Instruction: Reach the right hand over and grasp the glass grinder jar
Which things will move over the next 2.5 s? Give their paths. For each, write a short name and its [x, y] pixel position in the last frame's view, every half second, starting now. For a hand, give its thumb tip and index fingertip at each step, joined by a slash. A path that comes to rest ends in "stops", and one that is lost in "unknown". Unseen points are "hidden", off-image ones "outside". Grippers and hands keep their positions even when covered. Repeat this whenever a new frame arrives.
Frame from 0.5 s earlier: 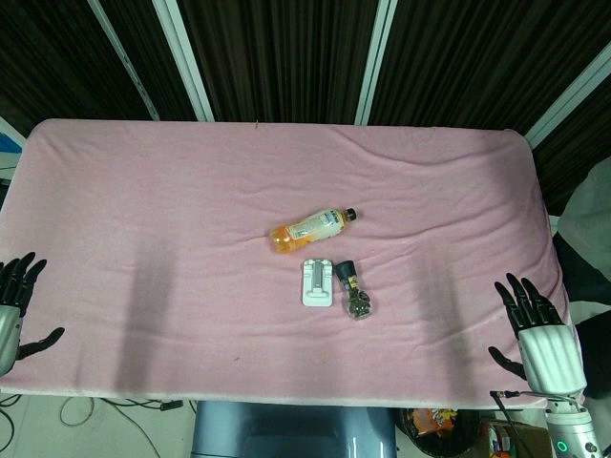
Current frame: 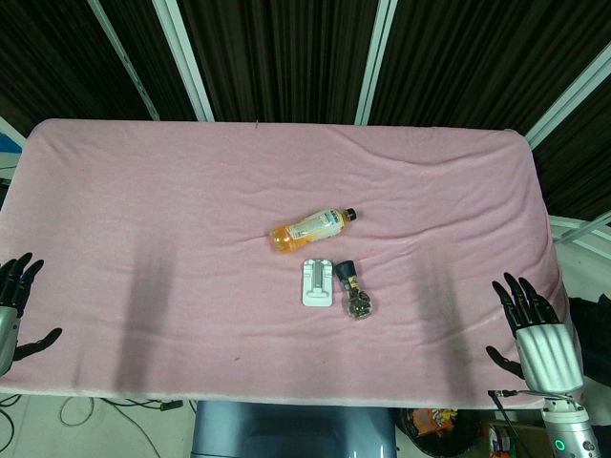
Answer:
right robot hand: [487, 347]/[494, 281] [432, 340]/[442, 270] [363, 329]/[371, 257] [337, 314]/[340, 249] [339, 310]/[344, 250] [343, 305]/[345, 265]

